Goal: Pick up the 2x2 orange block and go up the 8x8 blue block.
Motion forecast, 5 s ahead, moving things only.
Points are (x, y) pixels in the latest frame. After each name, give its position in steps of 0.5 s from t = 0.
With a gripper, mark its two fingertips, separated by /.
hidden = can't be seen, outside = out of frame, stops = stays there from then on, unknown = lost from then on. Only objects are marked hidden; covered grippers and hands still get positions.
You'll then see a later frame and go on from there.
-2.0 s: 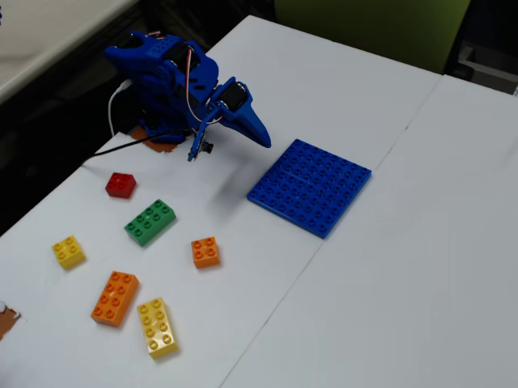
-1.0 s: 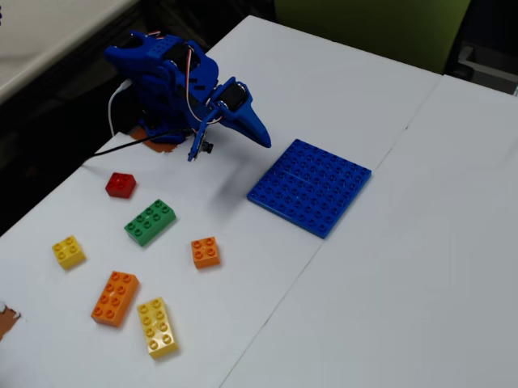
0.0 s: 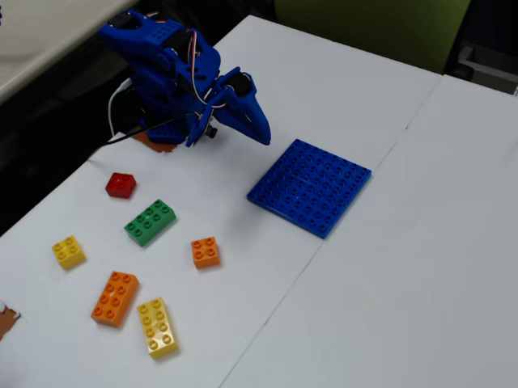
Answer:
blue robot gripper: (266, 145)/(270, 143) (255, 153)/(258, 151) (236, 175)/(242, 171) (218, 205)/(229, 201) (200, 235)/(216, 231) (193, 245)/(219, 242) (189, 253)/(222, 247) (190, 257)/(224, 249) (192, 258)/(224, 246) (192, 258)/(222, 246) (191, 259)/(218, 251)

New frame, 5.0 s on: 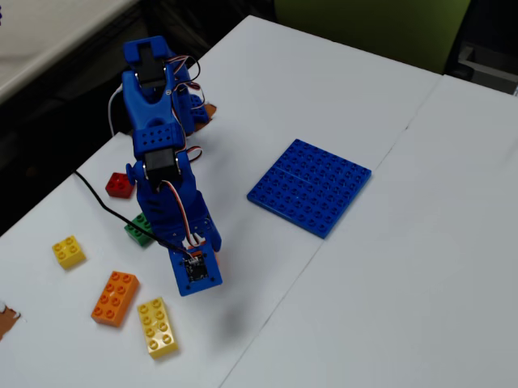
orange 2x2 block: (204, 255) (214, 238) (252, 171) (290, 117) (313, 103) (315, 128) (308, 143) (311, 154) (311, 151) (311, 148) (311, 146)
blue robot gripper: (191, 259)/(218, 251) (200, 240)/(227, 232) (237, 179)/(263, 163) (277, 127)/(298, 107) (301, 114)/(318, 93) (304, 138)/(321, 118) (297, 152)/(313, 133) (299, 162)/(316, 143) (299, 159)/(316, 140) (299, 156)/(316, 137) (299, 155)/(316, 135)

